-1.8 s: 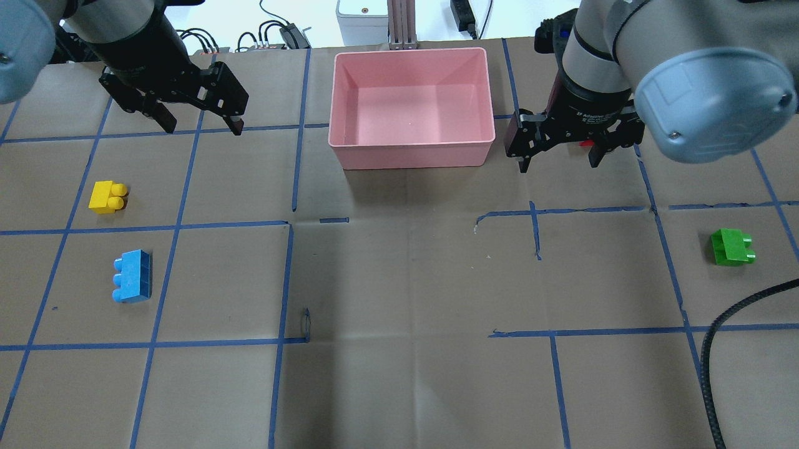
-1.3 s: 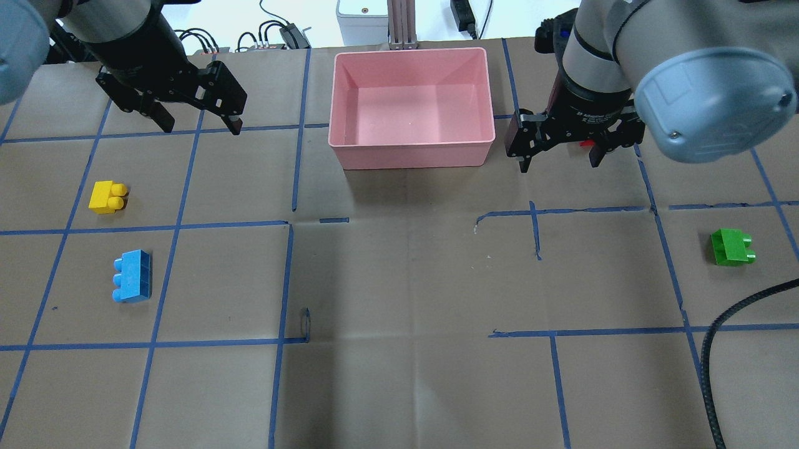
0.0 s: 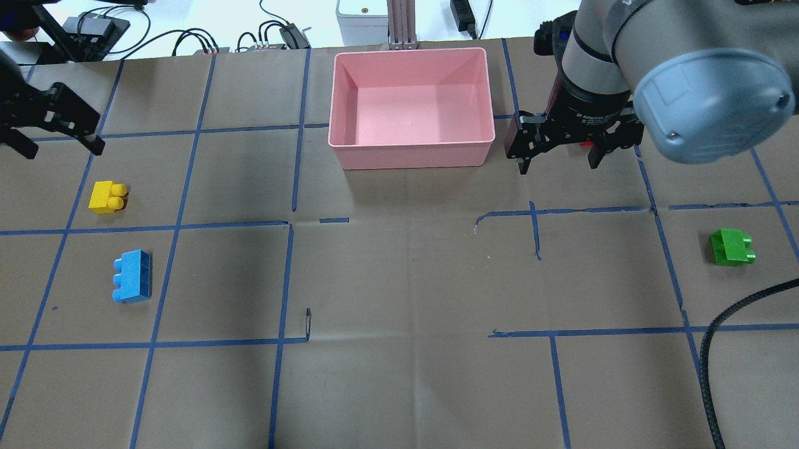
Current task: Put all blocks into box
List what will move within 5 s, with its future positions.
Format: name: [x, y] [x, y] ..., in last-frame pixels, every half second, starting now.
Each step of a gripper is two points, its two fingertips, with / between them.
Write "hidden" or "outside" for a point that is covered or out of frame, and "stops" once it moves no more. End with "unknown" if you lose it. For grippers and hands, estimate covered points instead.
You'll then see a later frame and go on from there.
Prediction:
blue block: [132, 276] [132, 276] [132, 276] [132, 276] [132, 276] [132, 276] [132, 276] [132, 276] [133, 279] [122, 272] [86, 220]
robot's left gripper: [41, 155]/[103, 151] outside/[33, 190] outside/[53, 209] [45, 242]/[94, 228] [88, 256]/[131, 243] [109, 265]/[150, 253] [112, 271]/[153, 259] [111, 273]/[152, 261] [118, 277]/[151, 267] [118, 276]/[146, 268] [69, 221]/[99, 213]
robot's right gripper: [524, 170]/[588, 165] [524, 168]/[588, 163] [541, 169]/[605, 163] [612, 171]/[674, 162] [672, 168]/[732, 162] [713, 190]/[772, 191] [725, 221]/[779, 226] [729, 234]/[781, 238] [719, 241]/[769, 245] [714, 244]/[762, 248] [713, 245]/[760, 249]

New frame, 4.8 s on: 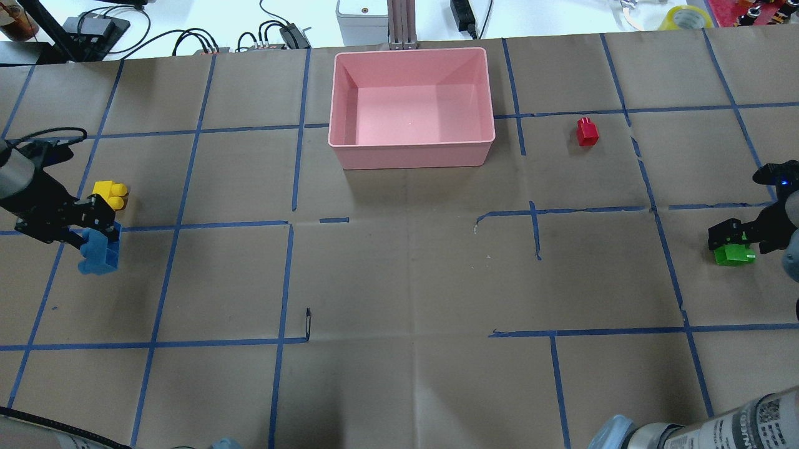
blue block: [99, 249] [60, 162] [161, 101] [275, 79] [342, 90] [361, 103] [368, 113] [376, 123] stops
green block: [733, 247] [737, 247] [752, 214] [690, 160] [583, 114] [514, 107] [466, 115] [418, 122] [419, 133] stops
robot's left gripper: [90, 247]/[118, 238] [50, 160]/[83, 155] [135, 86]/[167, 88] [270, 67]/[301, 67] [333, 84]/[361, 84] [348, 86]/[379, 86] [315, 57]/[360, 56] [228, 37]/[278, 36] [109, 66]/[158, 62] [21, 123]/[66, 116] [35, 172]/[75, 166]
robot's right gripper: [713, 245]/[761, 249] [720, 246]/[754, 249] [737, 225]/[770, 226] [688, 159]/[719, 149] [564, 120]/[587, 112] [477, 91]/[500, 82] [433, 70]/[457, 61] [410, 60]/[447, 47] [431, 57]/[469, 45] [537, 60]/[583, 53] [586, 94]/[633, 87]

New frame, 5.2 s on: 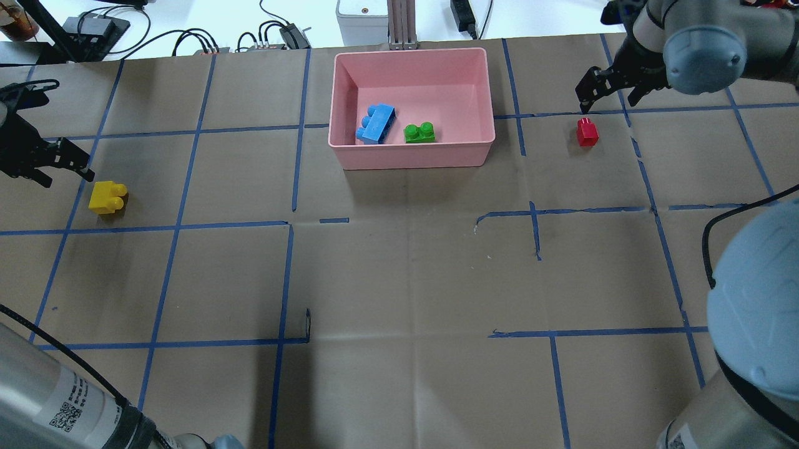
yellow block: [107, 197] [107, 197] [107, 197] [106, 196] [104, 195] [106, 152] [108, 109] [142, 77] [231, 69] [304, 77] [366, 91]
red block: [587, 132] [587, 132] [587, 132] [588, 132] [589, 132] [539, 107] [489, 82] [443, 65] [422, 82] [428, 112] [428, 112]
robot's left gripper: [50, 184]/[90, 178] [80, 203]/[118, 197] [86, 203]/[123, 197] [94, 203]/[120, 199] [94, 201]/[119, 198] [78, 182]/[103, 178] [59, 127]/[86, 124] [133, 79]/[162, 76] [220, 77]/[248, 70] [294, 84]/[321, 76] [360, 96]/[385, 87]
robot's right gripper: [585, 108]/[629, 101] [575, 132]/[616, 126] [572, 132]/[612, 126] [573, 135]/[608, 130] [580, 135]/[600, 132] [595, 119]/[611, 116] [529, 73]/[545, 69] [425, 71]/[438, 67] [407, 70]/[430, 66] [427, 64]/[466, 59] [513, 87]/[563, 83]

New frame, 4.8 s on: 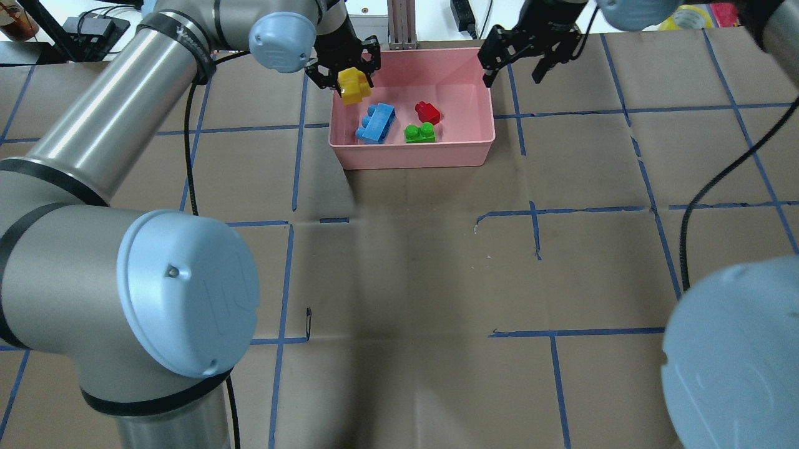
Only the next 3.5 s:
yellow block: [353, 85] [391, 102] [417, 118] stops
robot's left gripper: [342, 92]/[367, 83] [374, 97]/[401, 87] [341, 76]/[385, 67] [240, 75]/[292, 75] [168, 120]/[226, 121] [176, 131]/[237, 130] [177, 133]/[239, 132] [162, 132]/[227, 134]
robot's right gripper: [487, 84]/[533, 80] [542, 98]/[604, 92] [565, 182]/[634, 180] [567, 193]/[636, 196] [566, 193]/[636, 197] [566, 194]/[635, 197] [565, 194]/[634, 198] [565, 186]/[635, 190]

